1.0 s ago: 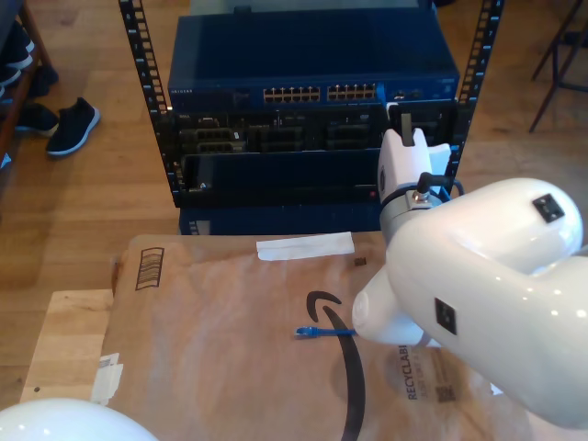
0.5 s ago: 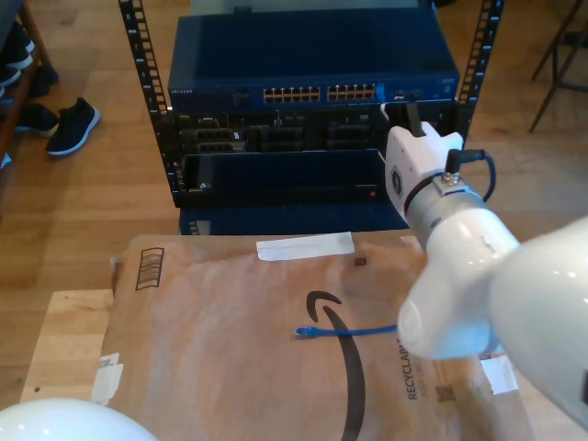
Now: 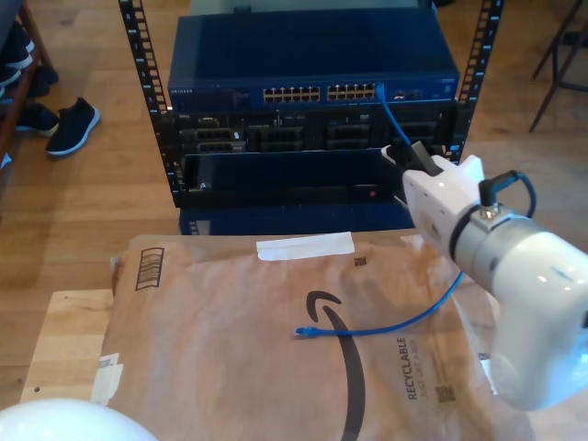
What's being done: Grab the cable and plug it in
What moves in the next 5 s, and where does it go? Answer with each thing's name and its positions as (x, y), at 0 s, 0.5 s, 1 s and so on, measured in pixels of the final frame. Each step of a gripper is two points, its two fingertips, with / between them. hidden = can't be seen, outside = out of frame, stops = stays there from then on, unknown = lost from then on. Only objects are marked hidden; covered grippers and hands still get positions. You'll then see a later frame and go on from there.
robot's right gripper: (396, 158)/(408, 193) (436, 156)/(452, 196) (477, 146)/(495, 189) (535, 172)/(570, 223) outside outside outside outside outside outside outside

